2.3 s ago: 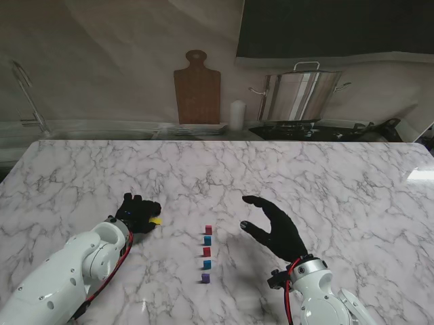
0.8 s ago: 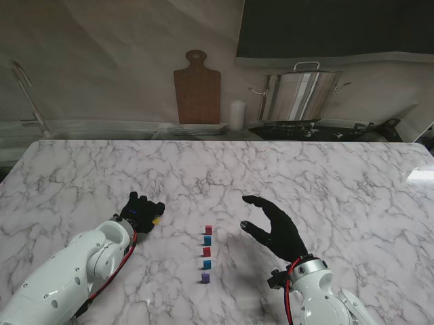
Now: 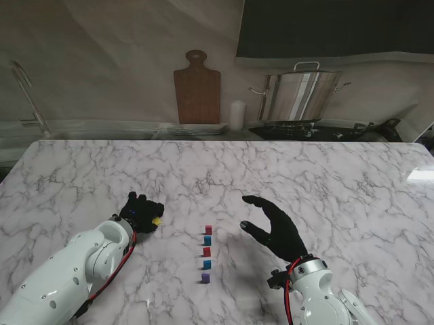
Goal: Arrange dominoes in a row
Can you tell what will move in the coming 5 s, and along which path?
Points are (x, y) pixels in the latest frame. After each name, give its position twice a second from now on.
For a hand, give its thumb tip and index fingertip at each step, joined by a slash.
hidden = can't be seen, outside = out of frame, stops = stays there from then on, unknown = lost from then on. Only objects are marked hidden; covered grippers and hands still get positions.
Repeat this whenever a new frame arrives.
yellow block: (156, 221) (157, 222) (157, 222) (158, 223) (159, 224) (159, 224) (160, 223) (162, 220) (164, 217) (170, 213) (180, 209)
left hand: (155, 227)/(161, 215) (157, 228)/(159, 215) (157, 229)/(157, 215) (156, 229)/(159, 217) (156, 228)/(160, 218) (156, 227)/(161, 218) (159, 227)/(162, 219) (162, 224)/(164, 216) (165, 220)/(166, 213) (170, 217)/(171, 209) (181, 213)/(181, 206)

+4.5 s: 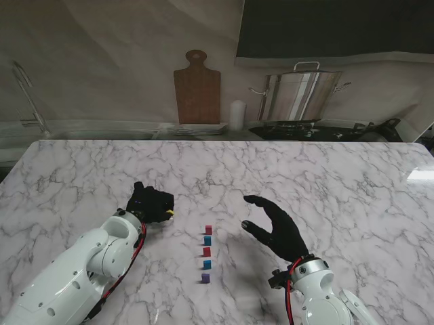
yellow block: (170, 213) (180, 209) (187, 204) (195, 202) (203, 205) (207, 208) (210, 212) (210, 214) (210, 216) stops
left hand: (170, 217)/(171, 209) (181, 213)/(181, 206) (189, 209)/(188, 201) (197, 207)/(196, 198) (204, 209)/(203, 201) (208, 213)/(207, 205) (211, 217)/(210, 209) (211, 219)/(211, 211) stops

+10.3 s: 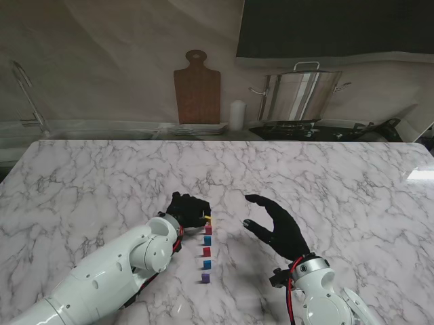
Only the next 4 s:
left hand: (207, 223)/(208, 215) (205, 222)/(207, 215) (203, 223)/(204, 215) (193, 221)/(193, 208) (180, 217)/(176, 198) (175, 226)/(166, 198) (175, 234)/(164, 202) (173, 238)/(160, 206) (173, 240)/(160, 207)
right hand: (244, 223)/(246, 197) (244, 223)/(246, 197) (244, 223)/(246, 197) (243, 224)/(245, 198) (240, 225)/(242, 199) (232, 231)/(235, 201) stops

